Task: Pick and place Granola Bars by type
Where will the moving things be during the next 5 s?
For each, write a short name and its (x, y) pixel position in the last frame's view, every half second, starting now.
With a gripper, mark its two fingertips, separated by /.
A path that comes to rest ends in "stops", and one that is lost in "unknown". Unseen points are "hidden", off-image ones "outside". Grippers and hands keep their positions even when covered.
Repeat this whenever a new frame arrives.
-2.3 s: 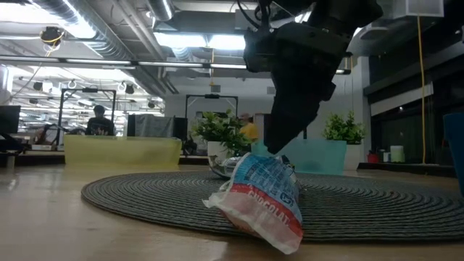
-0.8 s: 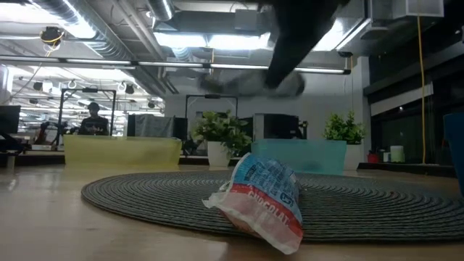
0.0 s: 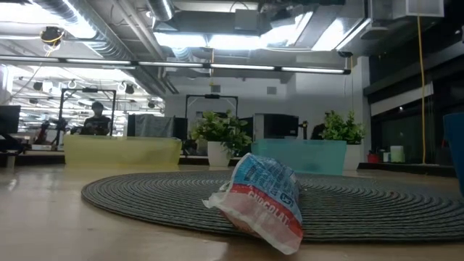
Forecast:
silver-wrapped granola bar: hidden hidden (299, 70) (291, 107) (289, 125) hidden hidden hidden hidden hidden hidden
robot's right gripper: outside (313, 38)/(313, 38) (300, 69)/(301, 69) (299, 106)/(299, 106) (290, 134)/(290, 134) (300, 149)/(300, 149) (296, 149)/(300, 148) (294, 103)/(298, 103) (325, 47)/(309, 52) (347, 78)/(300, 75) (340, 119)/(270, 108)

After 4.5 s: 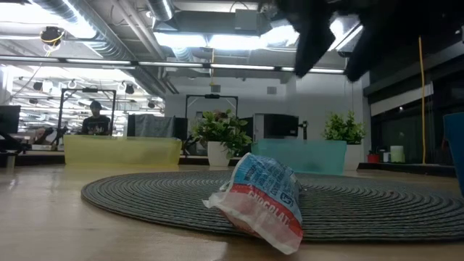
blue and red chocolate granola bar: (260, 202) (260, 202) (260, 201) (260, 201) (249, 133) (255, 78) (275, 44) (296, 9) (296, 11) (295, 13) (289, 16)
robot's left gripper: outside outside outside outside outside outside outside (240, 8)/(245, 8) outside outside outside
robot's right gripper: (347, 78)/(300, 75) (340, 119)/(270, 108) (324, 156)/(249, 138) (306, 187)/(248, 168) (270, 167)/(269, 166) (271, 28)/(270, 28) outside (294, 1)/(294, 1) outside/(295, 0) outside outside/(287, 1)

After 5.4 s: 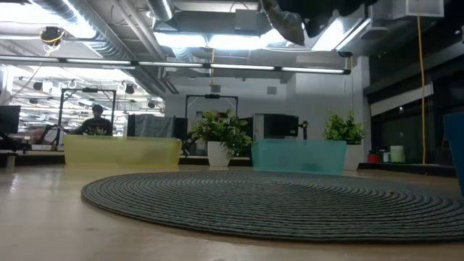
blue and red chocolate granola bar: (283, 19) (280, 16) (276, 13) (272, 9) (229, 31) (192, 55) (166, 84) (139, 112) (139, 125) hidden hidden
robot's left gripper: outside outside outside outside outside (189, 22)/(189, 23) (167, 60)/(167, 60) (146, 94)/(147, 94) (153, 114)/(153, 115) (151, 109)/(153, 112) (150, 97)/(152, 108)
robot's right gripper: (280, 7)/(279, 8) (264, 9)/(264, 9) (263, 2)/(261, 5) outside outside outside outside outside outside (333, 10)/(316, 18) (329, 11)/(311, 20)

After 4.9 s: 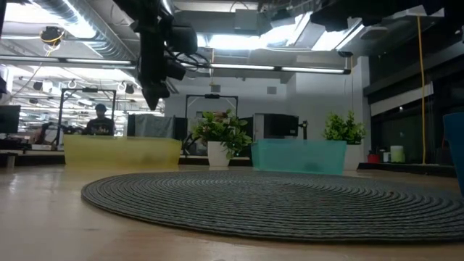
robot's left gripper: (150, 100)/(152, 109) (165, 84)/(172, 92) (187, 33)/(189, 31) (173, 65)/(173, 65) (153, 99)/(153, 99) (152, 96)/(152, 96) (141, 88)/(141, 88) (126, 67)/(126, 67) (104, 47)/(104, 47) (113, 50)/(113, 50) (112, 51)/(112, 51)
robot's right gripper: (330, 11)/(311, 19) (327, 14)/(310, 23) (325, 41)/(317, 48) (351, 42)/(347, 44) (356, 70)/(355, 70) (359, 74)/(359, 74) (363, 69)/(363, 69) (363, 70)/(362, 70) (361, 78)/(361, 78) stops

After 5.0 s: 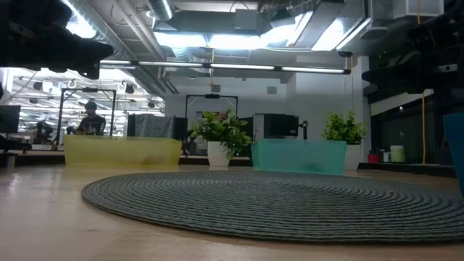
robot's right gripper: (361, 78)/(361, 78) (366, 59)/(366, 59) (366, 65)/(366, 65) (364, 68)/(363, 68) (363, 72)/(362, 72) stops

